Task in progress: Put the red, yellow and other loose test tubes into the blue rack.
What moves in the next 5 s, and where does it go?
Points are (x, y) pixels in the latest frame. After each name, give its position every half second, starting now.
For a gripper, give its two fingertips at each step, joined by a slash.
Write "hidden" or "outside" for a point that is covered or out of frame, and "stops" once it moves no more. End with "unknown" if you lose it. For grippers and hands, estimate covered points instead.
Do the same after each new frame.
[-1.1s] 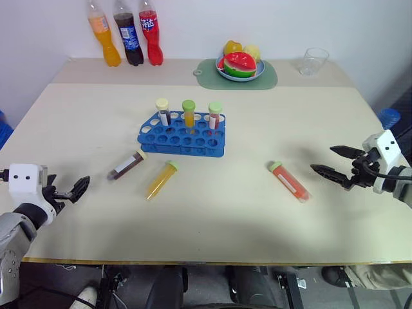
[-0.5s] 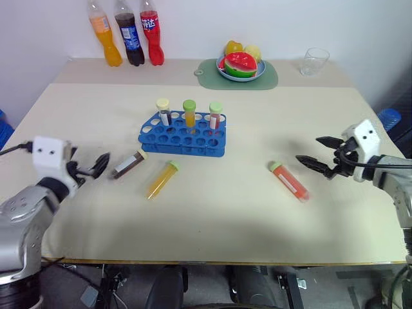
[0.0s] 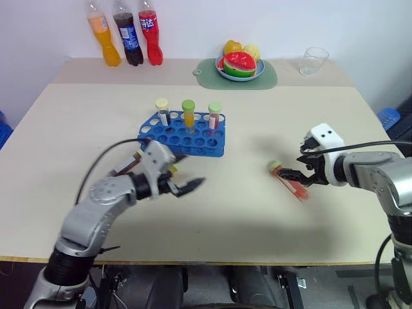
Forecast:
red test tube with green cap: (290, 182) (287, 177) (268, 160) (218, 121) (210, 123) (205, 126) (207, 135) (207, 135) (209, 135) (212, 135) (213, 135)
yellow test tube with green cap: (162, 180) (162, 180) (162, 180) (162, 180) (161, 180) (156, 182) (156, 182) (155, 180) (162, 159) (177, 125) (189, 116)
left gripper: (205, 179)/(187, 155) (227, 210)/(214, 180) (212, 202)/(196, 176) (184, 162)/(161, 146) (182, 170)/(160, 154) (182, 171)/(160, 155) (167, 165)/(142, 151) (162, 178)/(148, 166) (171, 155)/(159, 149) (185, 118)/(170, 115) (196, 108)/(181, 106)
right gripper: (277, 172)/(296, 159) (273, 175)/(290, 163) (260, 159)/(270, 151) (210, 119)/(225, 115) (202, 120)/(216, 117) (198, 124)/(212, 120) (209, 120)/(232, 102) (204, 173)/(215, 144) (199, 187)/(208, 157) (197, 179)/(208, 153) (198, 176)/(211, 152)

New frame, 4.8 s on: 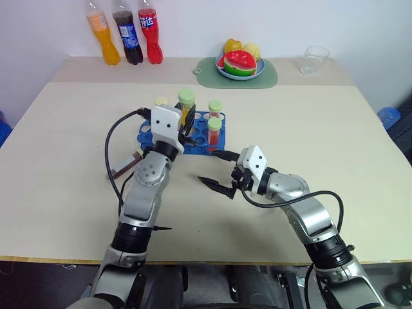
yellow test tube with green cap: (187, 113) (191, 120) (191, 122) (189, 126) (187, 131) stops
dark brown test tube with cream cap: (127, 165) (127, 165) (127, 165) (127, 165) (127, 165) (126, 165) (124, 158) (120, 124) (142, 114) (160, 118) (160, 123)
left gripper: (195, 104)/(180, 102) (198, 112)/(182, 111) (198, 114)/(183, 113) (197, 122)/(181, 120) (159, 124)/(137, 115) (133, 140)/(112, 127) (129, 161)/(117, 153) (127, 124)/(112, 122) (148, 112)/(135, 112) (165, 114)/(152, 114) (168, 118)/(152, 117)

